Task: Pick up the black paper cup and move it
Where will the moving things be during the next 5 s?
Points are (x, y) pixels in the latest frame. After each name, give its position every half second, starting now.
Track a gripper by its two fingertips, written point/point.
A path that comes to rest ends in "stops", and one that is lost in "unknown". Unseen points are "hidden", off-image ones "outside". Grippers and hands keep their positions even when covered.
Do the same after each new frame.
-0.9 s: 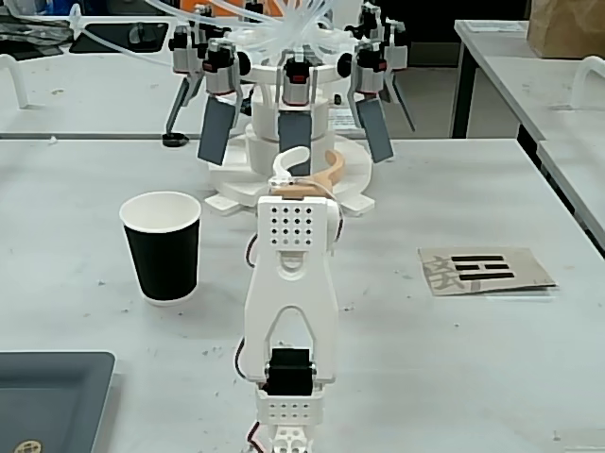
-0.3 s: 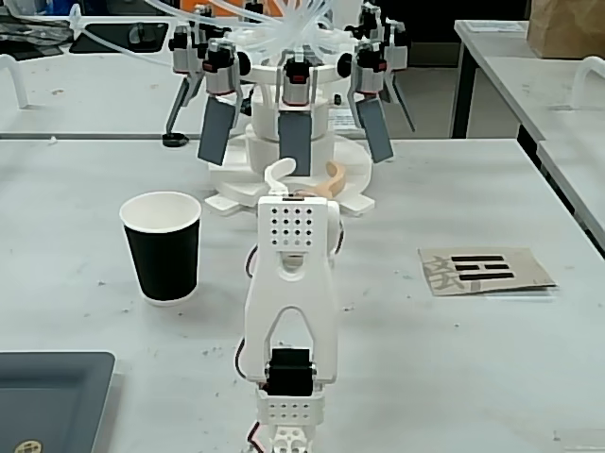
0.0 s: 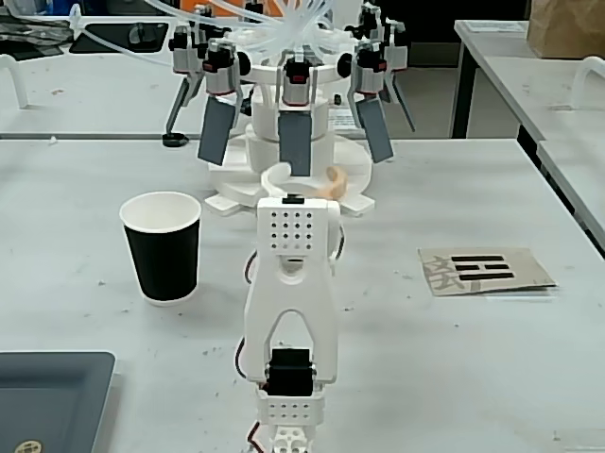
white and tan robot gripper: (285, 168)/(331, 171) (284, 162)/(332, 166) (278, 176)/(332, 179) (235, 186)/(315, 183) (193, 195)/(298, 187) (161, 204)/(276, 190) (136, 213)/(252, 192) (111, 223)/(227, 194) (95, 229)/(214, 198) (85, 234)/(207, 202) (87, 239)/(202, 208)

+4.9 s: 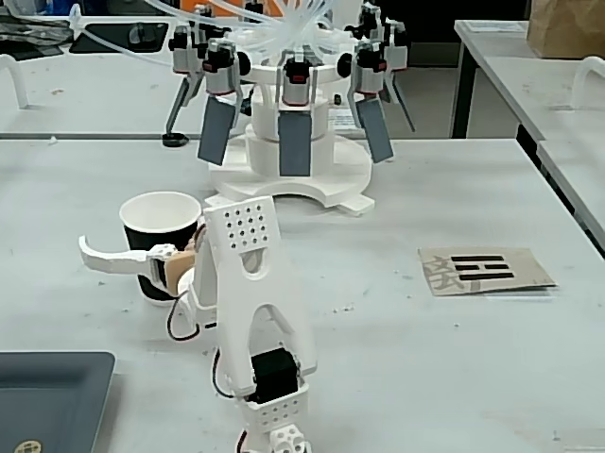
black paper cup: (163, 246) (165, 245) (168, 244) (172, 236) (173, 215) (201, 210) (229, 205) (258, 211) (278, 217) (288, 199) (292, 186)
white and tan robot gripper: (82, 241)/(202, 208) (106, 234)/(202, 208) (128, 227)/(202, 209) (139, 216)/(202, 205) (137, 196)/(202, 186) (167, 189)/(231, 181) (197, 182)/(259, 176) (228, 186)/(290, 183) (249, 192)/(309, 193) (262, 176)/(318, 177) (266, 164)/(320, 166)

